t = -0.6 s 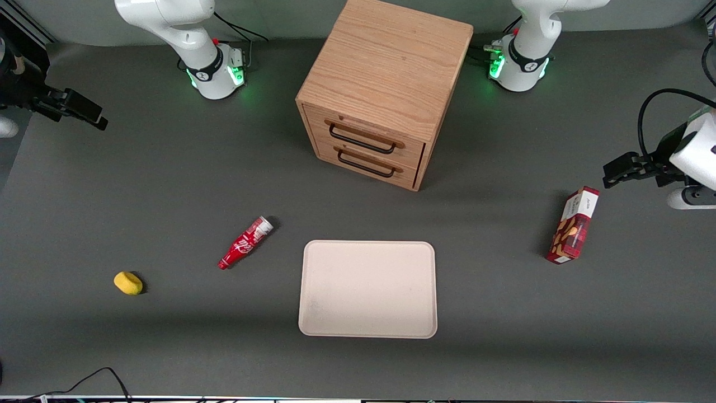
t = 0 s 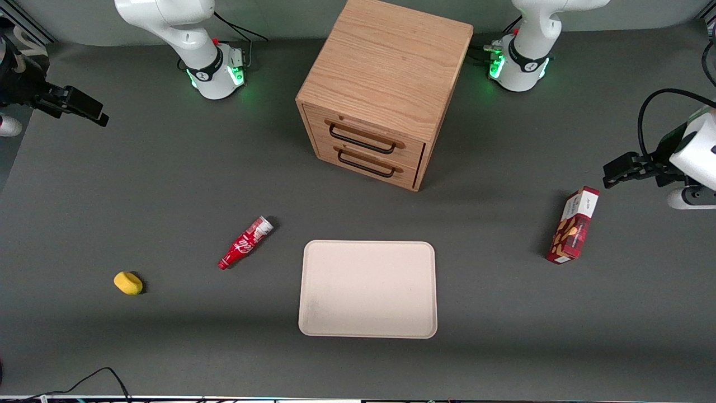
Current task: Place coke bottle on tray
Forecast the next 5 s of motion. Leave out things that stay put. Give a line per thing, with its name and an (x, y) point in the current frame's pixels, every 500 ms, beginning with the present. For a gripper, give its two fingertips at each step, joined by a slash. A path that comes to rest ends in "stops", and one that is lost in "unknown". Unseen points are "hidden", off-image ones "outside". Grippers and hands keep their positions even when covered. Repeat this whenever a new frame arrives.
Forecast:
gripper: (64, 115)/(106, 123) (70, 114)/(112, 121) (90, 131)/(128, 142) (189, 199)/(218, 220) (225, 233)/(247, 254) (237, 234)/(257, 254) (242, 235)/(258, 250) (243, 239)/(255, 249) (191, 215)/(209, 225) (174, 204)/(198, 206) (256, 237)/(277, 238)

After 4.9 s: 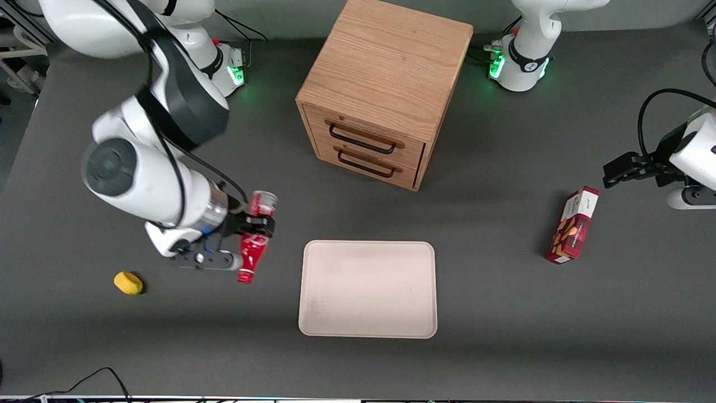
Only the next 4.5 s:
red coke bottle: (256, 234) (276, 247) (297, 260) (317, 273) stops
gripper: (249, 233)/(271, 233) (289, 263)/(308, 264) (305, 270)/(322, 270) (309, 272)/(326, 272) (302, 273)/(330, 271) (301, 273)/(331, 272) (268, 267)/(302, 265) (166, 199)/(210, 205) (54, 136)/(93, 147) (77, 124)/(115, 134)

